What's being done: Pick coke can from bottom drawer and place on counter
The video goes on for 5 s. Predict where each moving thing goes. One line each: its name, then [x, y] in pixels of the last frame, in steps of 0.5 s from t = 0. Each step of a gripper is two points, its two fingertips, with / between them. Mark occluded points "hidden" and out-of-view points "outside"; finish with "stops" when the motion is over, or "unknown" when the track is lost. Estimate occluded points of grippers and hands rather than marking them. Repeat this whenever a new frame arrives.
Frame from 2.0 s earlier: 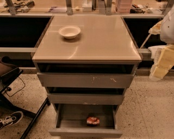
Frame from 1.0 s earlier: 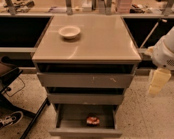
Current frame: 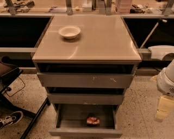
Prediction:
robot gripper: [158, 120]/[151, 79] [156, 125]/[148, 84] [147, 138]/[138, 100] [128, 138]/[125, 124] [110, 138]/[114, 133] [106, 138]/[112, 134] [102, 138]/[111, 127] [101, 136]/[113, 115] [98, 135]/[111, 111] [93, 131]/[106, 110] [85, 124]/[99, 109]

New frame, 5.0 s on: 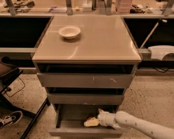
robot gripper: [85, 124]/[99, 109] [84, 124]/[99, 109] [83, 121]/[97, 110] [83, 118]/[97, 110] [83, 119]/[97, 110] [83, 119]/[96, 111] [84, 119]/[97, 111] [86, 121]/[98, 113] [87, 122]/[100, 114] [89, 123]/[102, 115] [90, 124]/[104, 116]

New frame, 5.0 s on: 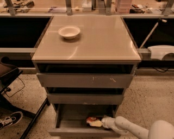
red coke can: [93, 121] [93, 121] [93, 118] [93, 119] [95, 117] [95, 116] [97, 113] [103, 111] [109, 110] [116, 109] [127, 110]
robot gripper: [90, 124]/[104, 116] [89, 124]/[103, 116] [87, 123]/[103, 115] [88, 122]/[102, 115] [91, 120]/[102, 115] [92, 119]/[100, 115] [95, 118]/[101, 113] [101, 115]/[108, 111] [107, 114]/[113, 110] [114, 114]/[120, 109] [123, 114]/[131, 110]

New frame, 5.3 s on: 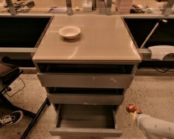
red coke can: [134, 110] [138, 112] [141, 109] [149, 101] [155, 91] [157, 75] [160, 68] [146, 53] [119, 27] [120, 17] [123, 18]
robot gripper: [130, 114]/[138, 110] [134, 116]/[142, 112] [137, 113]/[146, 109] [144, 105]/[154, 102] [149, 96]/[161, 93] [149, 81]/[165, 79] [149, 74]/[169, 73] [136, 59]/[157, 59] [112, 34]/[127, 30] [113, 25]/[128, 22] [115, 25]/[130, 22]

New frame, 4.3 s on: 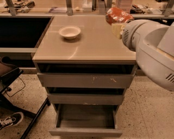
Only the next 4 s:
red coke can: [120, 17] [122, 18] [121, 16] [117, 17] [110, 27] [108, 31] [108, 33] [110, 33] [112, 35]
robot gripper: [112, 25]/[128, 22] [114, 25]/[129, 22] [114, 22]/[127, 19] [111, 22]/[122, 18] [106, 31]/[114, 28] [104, 35]/[113, 32] [104, 36]/[113, 33] [103, 36]/[114, 32] [100, 37]/[118, 30]

